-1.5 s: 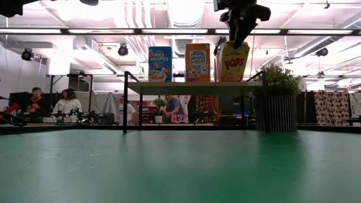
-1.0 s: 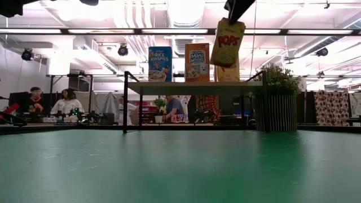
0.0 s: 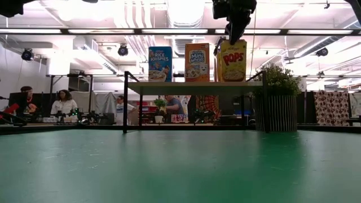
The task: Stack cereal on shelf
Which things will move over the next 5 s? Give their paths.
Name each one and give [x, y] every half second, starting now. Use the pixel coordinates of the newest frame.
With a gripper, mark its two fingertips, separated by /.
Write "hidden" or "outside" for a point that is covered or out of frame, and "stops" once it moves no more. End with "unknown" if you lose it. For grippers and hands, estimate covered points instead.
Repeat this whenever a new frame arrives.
robot's right gripper: [232, 45]/[230, 49] [231, 44]/[229, 48] [230, 44]/[228, 48] [229, 45]/[227, 49] [223, 31]/[222, 36] [220, 8]/[219, 12] [225, 39]/[225, 39] [225, 67]/[225, 67] [226, 74]/[226, 74] [228, 76]/[228, 76] [232, 78]/[232, 78]

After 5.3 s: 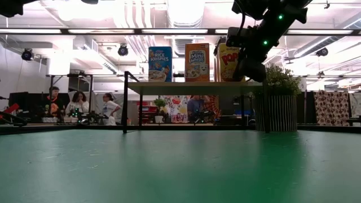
robot's left gripper: outside outside outside outside [92, 33]/[92, 33] [82, 24]/[82, 24] [72, 20]/[72, 20] [63, 28]/[63, 28] [63, 32]/[63, 32] stops
robot's right gripper: [233, 77]/[233, 77] [234, 77]/[234, 77] [234, 76]/[234, 76] [206, 46]/[206, 46] [233, 29]/[233, 29] [248, 30]/[248, 30] [266, 26]/[266, 26] [269, 25]/[269, 25] [275, 9]/[275, 9] [282, 1]/[282, 1] [286, 0]/[286, 0]

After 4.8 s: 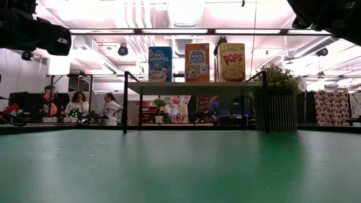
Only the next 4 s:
robot's right gripper: outside [291, 2]/[291, 2] [296, 1]/[296, 1] outside [297, 6]/[297, 6] stops

